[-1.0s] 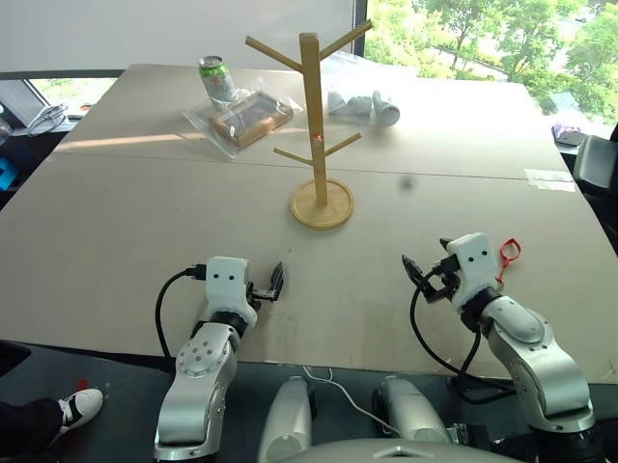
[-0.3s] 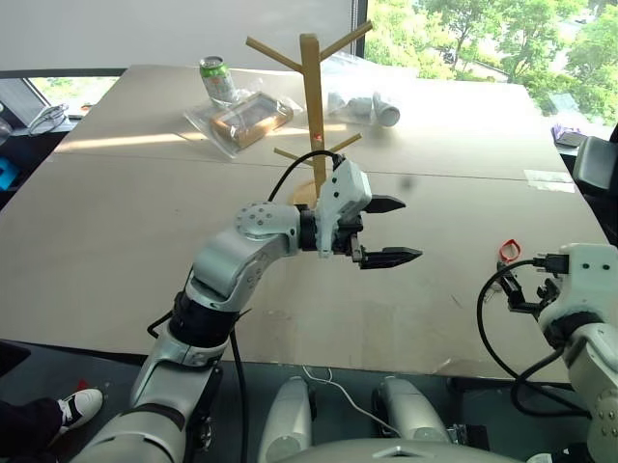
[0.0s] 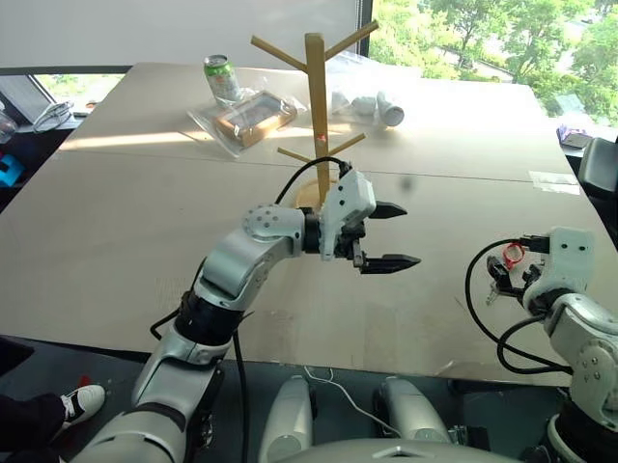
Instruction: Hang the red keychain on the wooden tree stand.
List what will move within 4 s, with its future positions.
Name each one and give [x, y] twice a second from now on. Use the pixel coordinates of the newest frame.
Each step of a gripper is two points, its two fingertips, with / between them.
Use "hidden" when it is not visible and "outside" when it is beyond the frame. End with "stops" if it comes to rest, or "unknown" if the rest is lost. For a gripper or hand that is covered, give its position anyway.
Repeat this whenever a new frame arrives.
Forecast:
red keychain with key: [505, 264] [505, 264] [505, 264] [498, 266] [431, 233] [350, 188] [331, 152] [323, 157] [308, 155]
left gripper: [408, 212]/[421, 260] [404, 218]/[418, 266] [401, 213]/[416, 260] [403, 216]/[419, 265] [341, 203]/[366, 246] [271, 187]/[306, 221] [247, 171]/[287, 202] [245, 162]/[284, 193] [237, 158]/[276, 189]
right gripper: [490, 258]/[543, 258] [484, 267]/[532, 267] [492, 261]/[515, 263] [487, 269]/[492, 264] [428, 234]/[434, 227] [356, 184]/[360, 177] [338, 157]/[342, 149] [338, 172]/[351, 148] [335, 187]/[361, 139]

